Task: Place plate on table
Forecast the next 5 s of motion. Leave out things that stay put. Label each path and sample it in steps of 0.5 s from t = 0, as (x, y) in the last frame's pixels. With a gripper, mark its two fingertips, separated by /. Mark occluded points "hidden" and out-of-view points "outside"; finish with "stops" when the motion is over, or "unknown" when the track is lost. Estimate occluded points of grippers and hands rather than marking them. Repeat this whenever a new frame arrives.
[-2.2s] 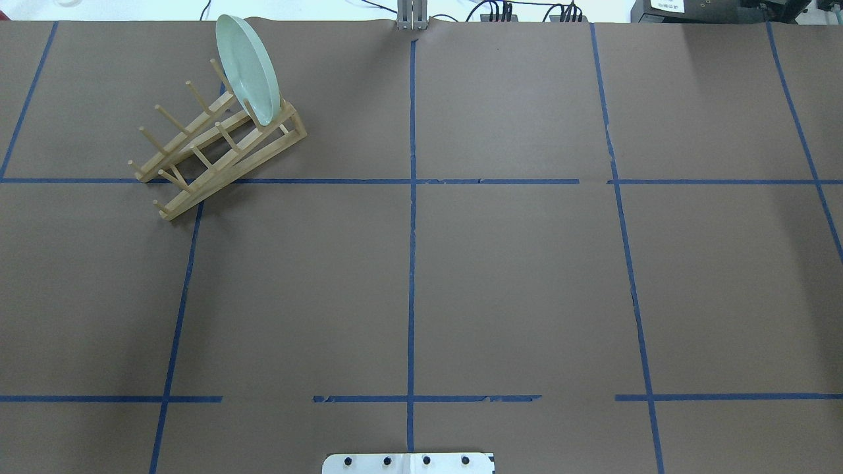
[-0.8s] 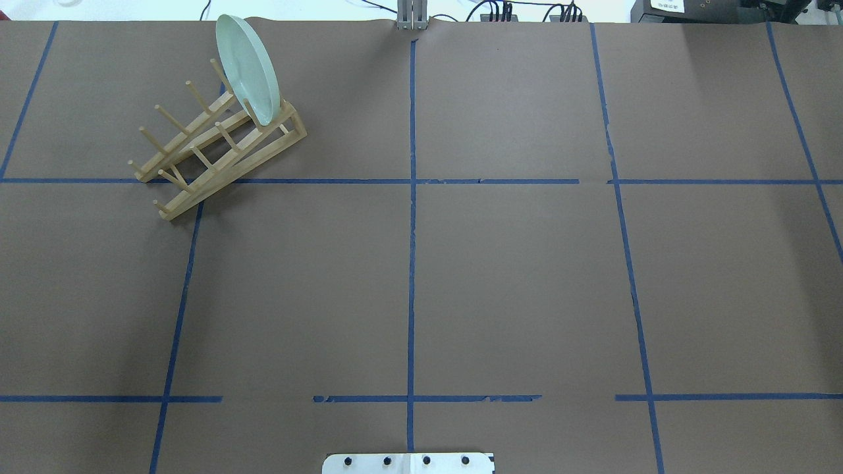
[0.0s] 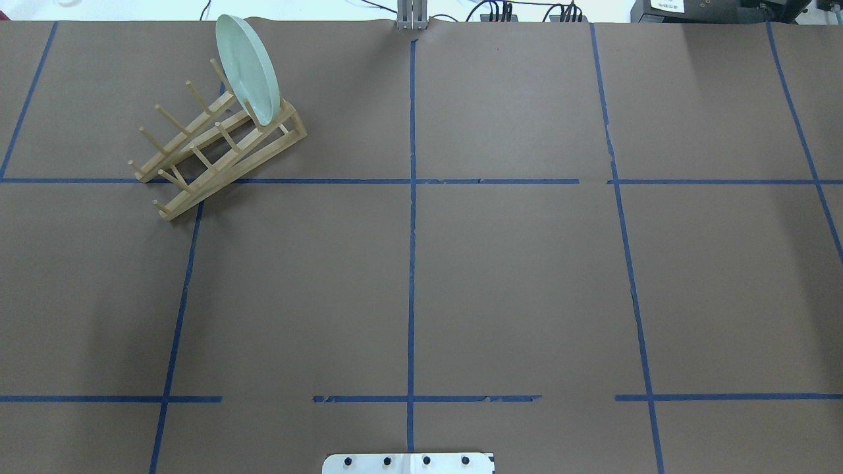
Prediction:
pale green plate: (249, 70) (249, 70) (249, 70) (249, 70) (249, 70) (250, 71) (249, 65) (245, 40) (251, 39) (297, 188) (296, 252)
robot's left gripper: outside outside/(10, 90) (131, 72)/(166, 37) (203, 43)/outside (241, 51)/(264, 6) (256, 48)/(268, 25) (255, 36)/(256, 34) outside outside (325, 146)/(327, 144) (337, 237)/(339, 236)

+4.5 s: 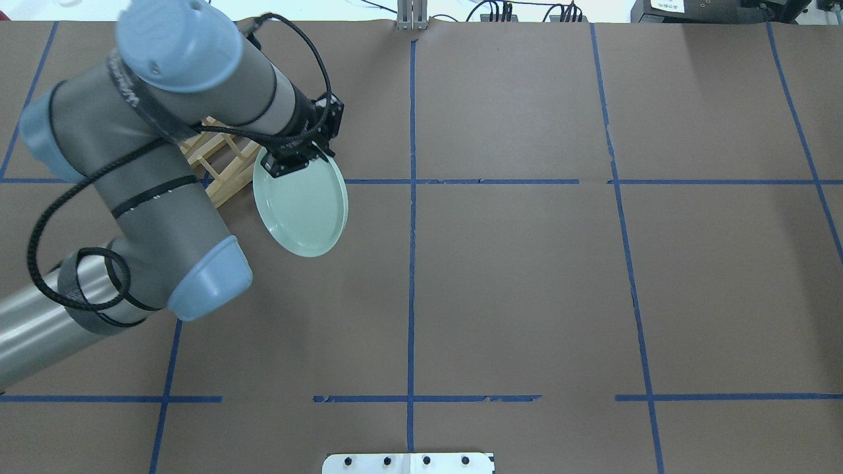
pale green plate: (300, 200) (296, 256) (288, 276) (281, 291) stops
robot's left gripper: (326, 156)/(328, 154) (338, 241)/(340, 240) (308, 251)/(325, 248) (212, 181)/(268, 186) (45, 70)/(109, 81) outside outside outside outside outside outside

